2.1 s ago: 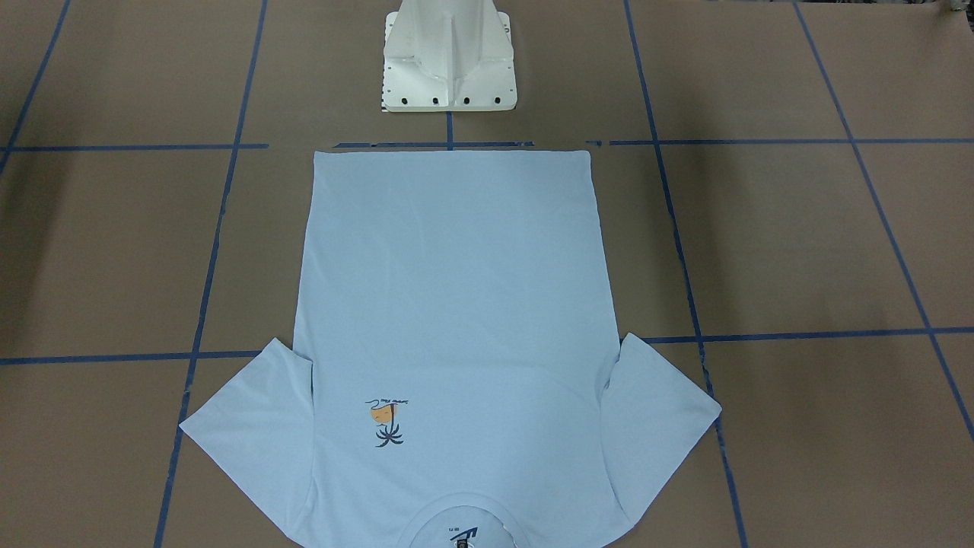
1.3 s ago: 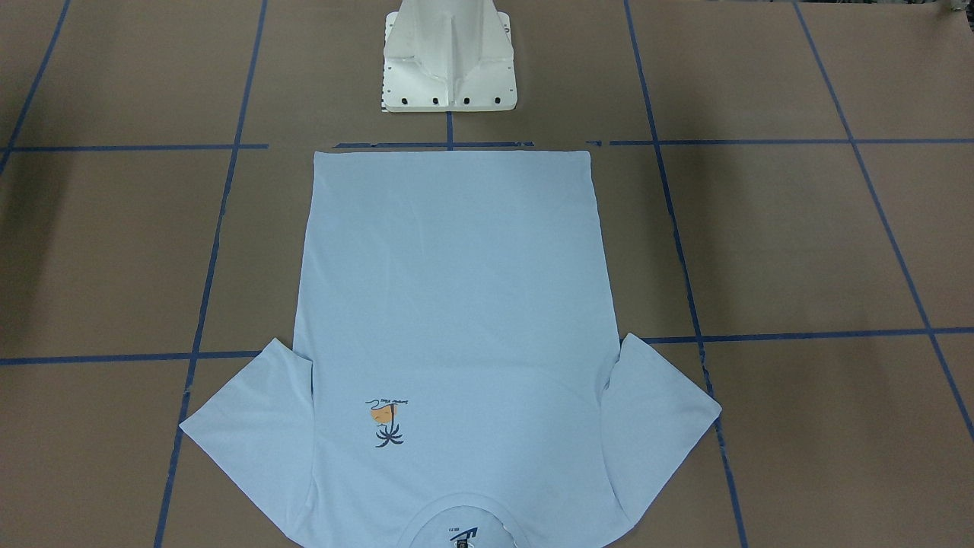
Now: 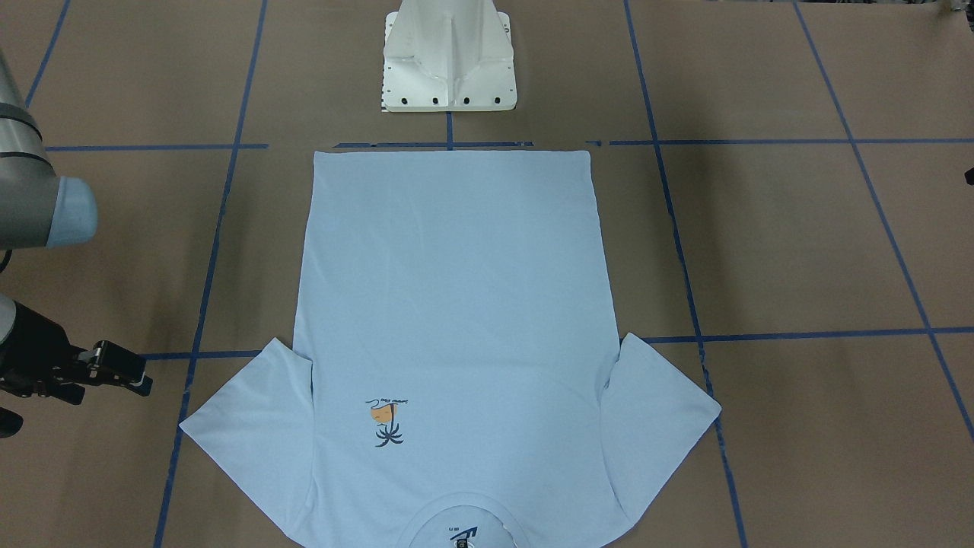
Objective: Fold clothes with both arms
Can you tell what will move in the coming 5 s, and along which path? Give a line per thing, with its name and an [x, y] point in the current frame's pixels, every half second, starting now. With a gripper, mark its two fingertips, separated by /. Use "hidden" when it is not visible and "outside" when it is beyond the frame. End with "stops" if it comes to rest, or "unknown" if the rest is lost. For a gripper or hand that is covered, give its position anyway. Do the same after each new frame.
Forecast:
robot's left gripper: outside/[966, 181] outside/[966, 182] outside/[966, 180] outside/[966, 178] outside/[966, 178] outside/[966, 178] outside/[966, 178] outside/[966, 179] outside/[961, 217] [950, 326]/[898, 309] [812, 362]/[764, 355]
robot's right gripper: [147, 387]/[84, 396] [183, 411]/[127, 416] [203, 413]/[156, 415] [202, 416]/[175, 417] [192, 421]/[183, 421] [199, 425]/[198, 425] [312, 432]/[312, 432] [391, 429]/[384, 429] [458, 390]/[412, 394] [425, 308]/[370, 320] [345, 231]/[293, 247]

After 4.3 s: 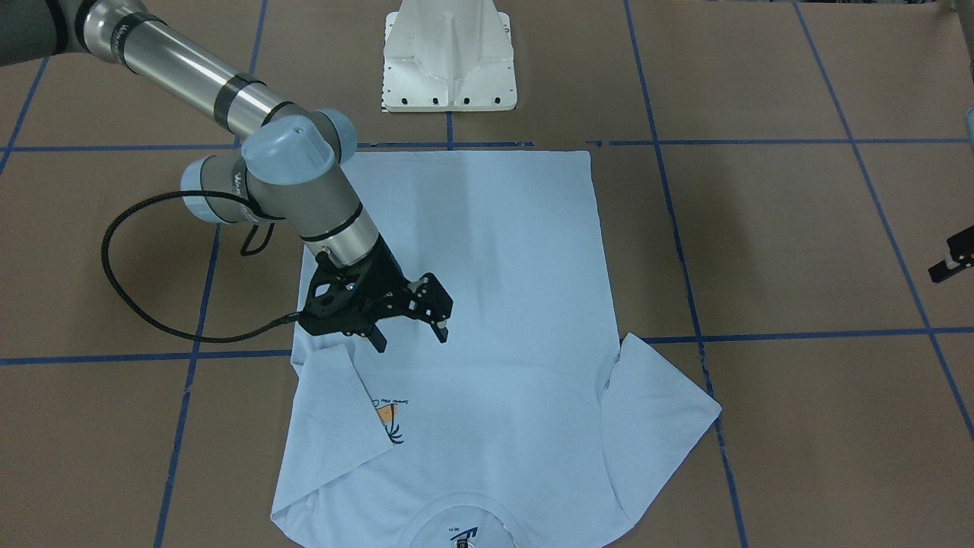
robot's left gripper: outside/[931, 276] [858, 352]/[809, 339] [755, 379]/[709, 381] [737, 402]/[698, 407] [729, 406]/[698, 409] [706, 412]/[705, 412] [626, 391]/[625, 391] [567, 395]/[566, 395] [558, 392]/[533, 397] [528, 286]/[491, 287] [522, 221]/[487, 216]
robot's right gripper: [443, 340]/[387, 349] [373, 250]/[320, 266] [325, 224]/[274, 240] [314, 221]/[263, 236] [314, 222]/[263, 237] [314, 224]/[263, 239] [315, 223]/[264, 238] [313, 229]/[262, 243] [315, 233]/[264, 246] [335, 212]/[288, 215] [337, 167]/[298, 160]

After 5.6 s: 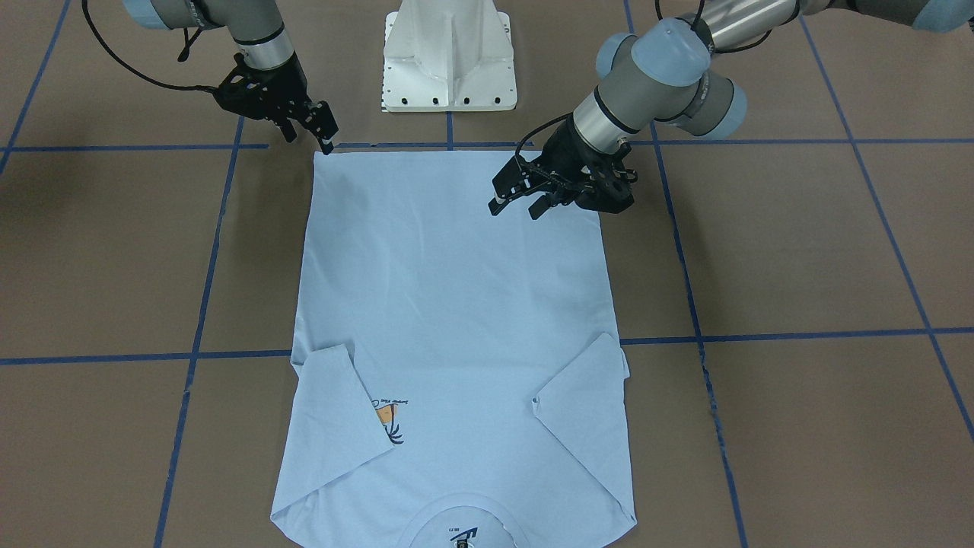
robot's left gripper: [529, 218]/[492, 213] [530, 218]/[493, 213] [532, 219]/[496, 215] [535, 219]/[498, 215] [534, 217]/[497, 213] [542, 187]/[501, 182] [568, 144]/[525, 146] [596, 146]/[556, 154] [603, 149]/[567, 159] [600, 153]/[571, 161] [596, 156]/[577, 162]
robot's right gripper: [330, 154]/[295, 143] [328, 156]/[295, 146] [332, 158]/[300, 148] [330, 162]/[304, 153] [321, 158]/[320, 158] stops

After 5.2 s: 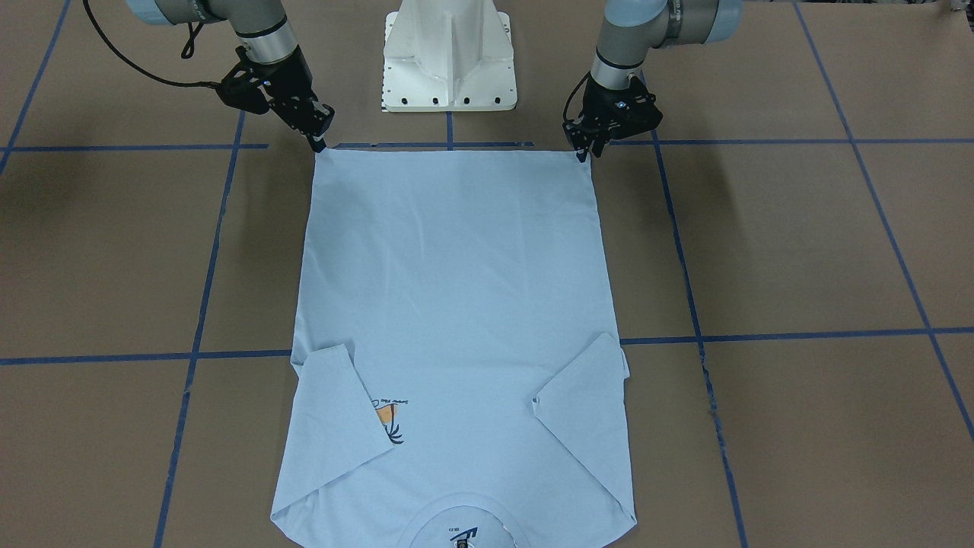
light blue T-shirt: [455, 361] [455, 361] [454, 345] [453, 320] [452, 300] [457, 336] [460, 359] [460, 365] [461, 372] stops
robot's left gripper: [596, 157]/[577, 163] [589, 159]/[583, 161] [583, 153]/[582, 153] [581, 114]/[581, 114] [567, 70]/[567, 70] [584, 166]/[584, 166] [636, 281]/[635, 281] [656, 363]/[655, 364] [653, 399]/[652, 399] [657, 406]/[655, 406] [671, 401]/[642, 406]
robot's right gripper: [321, 152]/[321, 152] [320, 153]/[319, 153] [317, 154]/[317, 154] [294, 128]/[294, 128] [280, 111]/[280, 111] [284, 215]/[283, 215] [283, 343]/[282, 343] [292, 411]/[291, 411] [294, 428]/[294, 428] [296, 433]/[295, 433] [302, 424]/[287, 419]

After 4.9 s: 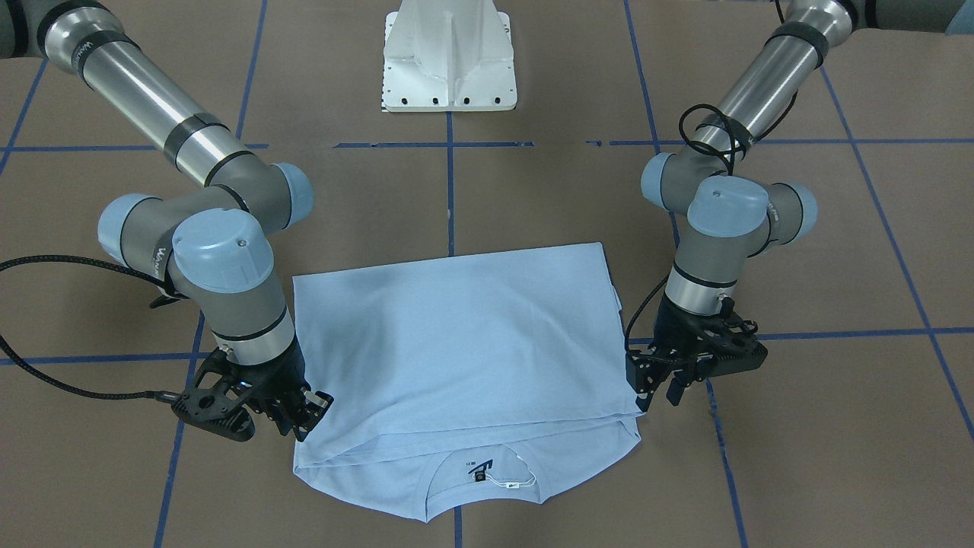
light blue T-shirt: [461, 376] [461, 376] [461, 376] [461, 376] [461, 376] [458, 370] [445, 347] [422, 301] [392, 237] [381, 215] [382, 218]
robot's left gripper: [670, 403]/[642, 408] [674, 395]/[645, 399] [672, 388]/[641, 392] [673, 387]/[641, 390] [672, 387]/[641, 390] [672, 387]/[641, 390] [669, 385]/[637, 389] [631, 346]/[601, 347] [594, 284]/[565, 283] [567, 226]/[539, 229] [560, 199]/[535, 208]
robot's right gripper: [304, 435]/[289, 429] [286, 357]/[266, 351] [299, 303]/[275, 293] [313, 292]/[288, 280] [311, 290]/[290, 280] [304, 285]/[303, 285] [308, 255]/[307, 255] [312, 137]/[311, 137] [324, 71]/[323, 70] [329, 80]/[311, 76] [335, 146]/[296, 139]

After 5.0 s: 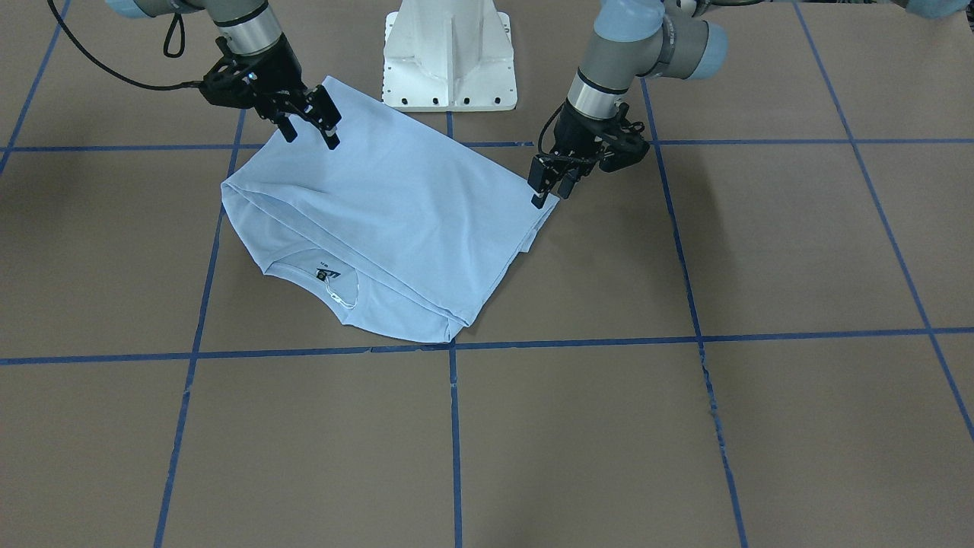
light blue T-shirt: [382, 218] [382, 218] [382, 218] [382, 218] [382, 218] [398, 236] [417, 259] [432, 281] [437, 299] stops
robot's left gripper: [560, 199]/[536, 208] [562, 196]/[538, 206] [560, 194]/[536, 204] [557, 196]/[537, 206] [546, 202]/[545, 202] [557, 203]/[557, 203] [585, 271]/[584, 271] [555, 375]/[554, 375] [555, 423]/[553, 424] [567, 405]/[545, 414] [577, 388]/[556, 396]
robot's right gripper: [335, 148]/[296, 141] [333, 169]/[294, 162] [337, 169]/[298, 162] [338, 168]/[299, 162] [338, 168]/[299, 162] [337, 169]/[298, 162] [337, 170]/[298, 163] [336, 171]/[297, 165] [338, 173]/[299, 166] [355, 182]/[316, 175] [372, 193]/[337, 181]

